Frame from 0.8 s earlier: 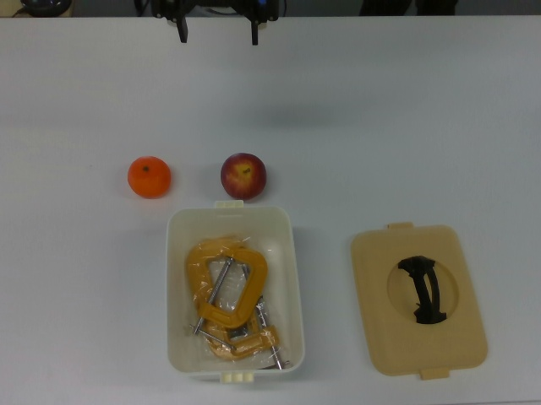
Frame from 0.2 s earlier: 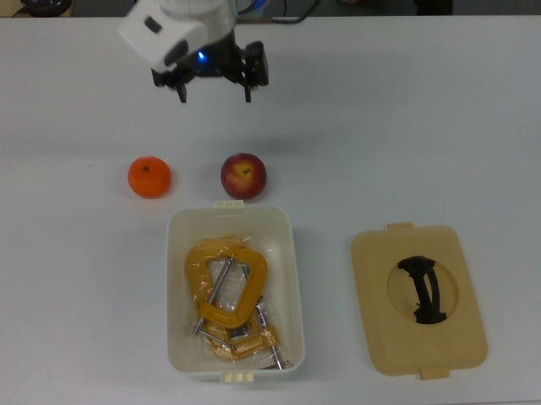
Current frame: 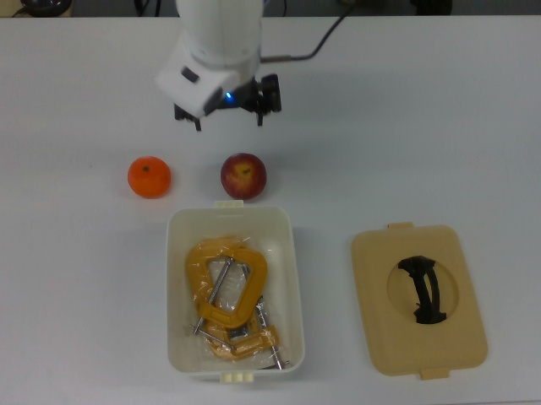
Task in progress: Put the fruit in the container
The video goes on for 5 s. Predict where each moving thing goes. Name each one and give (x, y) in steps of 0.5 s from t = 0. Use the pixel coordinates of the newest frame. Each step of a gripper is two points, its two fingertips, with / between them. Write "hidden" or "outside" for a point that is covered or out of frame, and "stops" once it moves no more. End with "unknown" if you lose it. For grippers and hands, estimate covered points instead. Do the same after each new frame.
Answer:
red apple: (243, 176) (243, 176) (248, 176) (248, 173) (238, 182) (227, 221) (215, 302) (208, 346) stops
orange fruit: (150, 177) (150, 177) (150, 177) (150, 177) (150, 177) (150, 177) (150, 177) (150, 177) (149, 177) (148, 178) (139, 172)
gripper: (202, 128)/(258, 123) (213, 171)/(262, 164) (226, 176)/(274, 168) (229, 176)/(271, 169) (211, 150)/(263, 146) (196, 225)/(251, 230) (188, 208)/(249, 220) (158, 150)/(214, 148) (134, 155)/(184, 151) (122, 172)/(171, 169) (121, 175)/(163, 173)

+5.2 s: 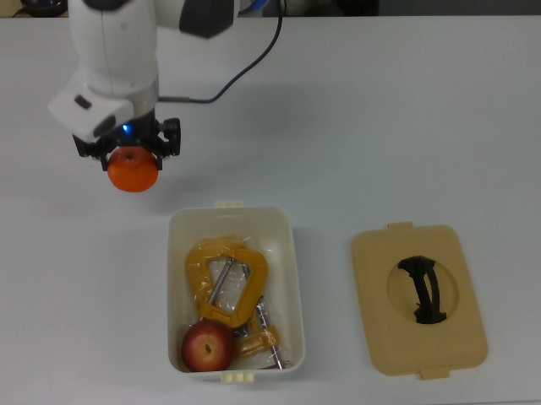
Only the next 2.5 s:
orange fruit: (133, 168) (178, 209) (213, 264) (220, 291) stops
gripper: (109, 167)/(157, 166) (148, 203)/(203, 206) (179, 242)/(243, 245) (184, 163)/(245, 169) (189, 55)/(252, 62) (175, 32)/(238, 42)

